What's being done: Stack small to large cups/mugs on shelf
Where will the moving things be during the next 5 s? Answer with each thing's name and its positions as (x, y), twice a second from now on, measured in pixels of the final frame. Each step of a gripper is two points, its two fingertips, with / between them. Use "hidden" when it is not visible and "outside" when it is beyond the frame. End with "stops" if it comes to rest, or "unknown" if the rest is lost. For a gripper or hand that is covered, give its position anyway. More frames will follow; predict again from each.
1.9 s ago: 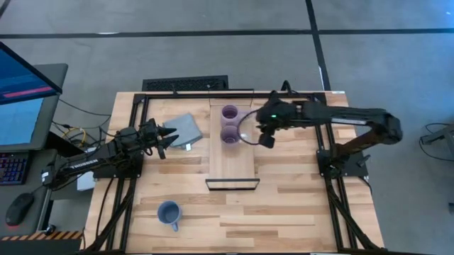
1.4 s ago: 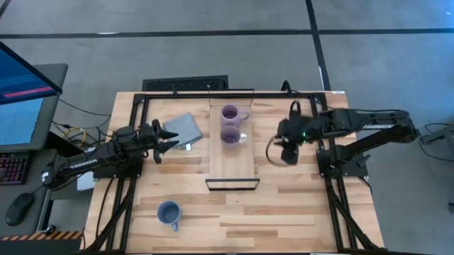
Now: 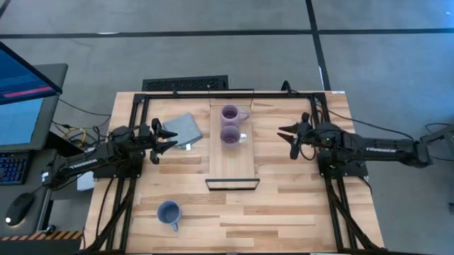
blue mug: (170, 214) (170, 214) (170, 214) (170, 214) (170, 214) (170, 214) (170, 214) (170, 214) (170, 214) (170, 213) (176, 205)
robot's left gripper: (177, 134)/(177, 141) (169, 134)/(169, 142) (164, 150)/(161, 158) (173, 162)/(172, 170) (169, 185)/(170, 192) (165, 194)/(167, 201) (164, 199)/(166, 206) (167, 196)/(168, 203) (167, 196)/(168, 203) (168, 200)/(168, 203) (174, 195)/(174, 195)

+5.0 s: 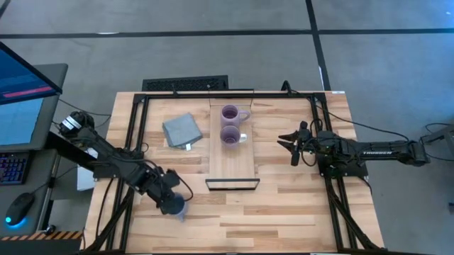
blue mug: (176, 205) (184, 193) (176, 166) (184, 145) (204, 153) (223, 161) (231, 164) (231, 162) (232, 162) (234, 163) (235, 162)
robot's left gripper: (174, 195)/(174, 195) (178, 184)/(178, 184) (167, 158)/(167, 158) (174, 140)/(174, 140) (199, 146)/(199, 146) (219, 155)/(219, 155) (222, 161)/(222, 161) (220, 160)/(220, 160) (222, 160)/(222, 160) (224, 162)/(226, 162) (225, 162)/(226, 162)

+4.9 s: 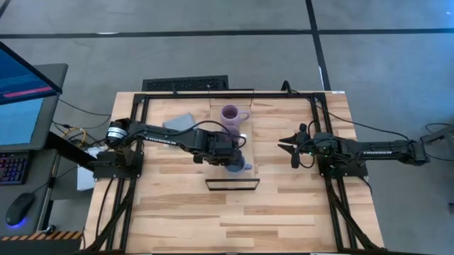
robot's left gripper: (225, 161)/(226, 161) (223, 163)/(225, 163) (224, 162)/(225, 162) (223, 164)/(229, 164) (225, 160)/(232, 162) (198, 130)/(205, 134) (182, 128)/(189, 135) (170, 140)/(176, 146) (166, 138)/(172, 144) (175, 150)/(180, 158) (195, 158)/(197, 168)
robot's right gripper: (278, 145)/(279, 140) (278, 145)/(279, 140) (278, 145)/(279, 140) (278, 147)/(279, 142) (277, 147)/(279, 142) (276, 148)/(277, 143) (277, 162)/(276, 156) (275, 158)/(275, 152) (270, 144)/(271, 138) (268, 141)/(268, 136) (261, 140)/(262, 135)

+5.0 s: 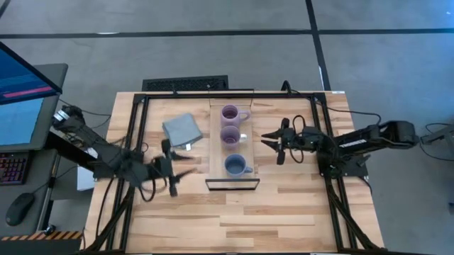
robot's left gripper: (195, 158)/(197, 168) (177, 128)/(180, 136) (173, 119)/(177, 126) (174, 117)/(177, 124) (169, 118)/(173, 124) (170, 121)/(174, 128) (170, 122)/(174, 128) (171, 123)/(174, 130) stops
robot's right gripper: (261, 140)/(262, 135) (258, 147)/(258, 141) (258, 147)/(258, 141) (258, 147)/(258, 141) (258, 150)/(258, 145) (259, 166)/(258, 161) (256, 170)/(255, 164) (258, 174)/(256, 169) (256, 169)/(255, 164) (255, 170)/(253, 164) (257, 174)/(255, 168)

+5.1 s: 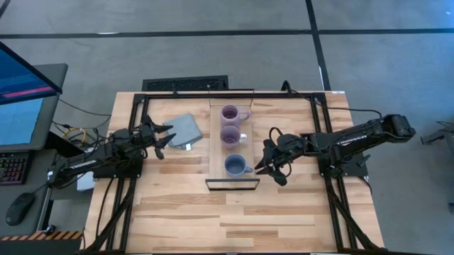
robot's left gripper: (173, 127)/(176, 133) (173, 127)/(176, 134) (173, 127)/(176, 134) (173, 127)/(176, 134) (173, 127)/(176, 134) (173, 127)/(176, 134) (173, 127)/(176, 134) (173, 126)/(175, 133) (169, 120)/(173, 126) stops
robot's right gripper: (257, 174)/(255, 168) (253, 176)/(251, 171) (253, 181)/(251, 176) (251, 179)/(249, 174) (250, 175)/(249, 170) (249, 173)/(248, 167) (250, 174)/(249, 168) (255, 151)/(255, 145) (273, 113)/(274, 108) (283, 111)/(285, 106) (290, 114)/(291, 109)

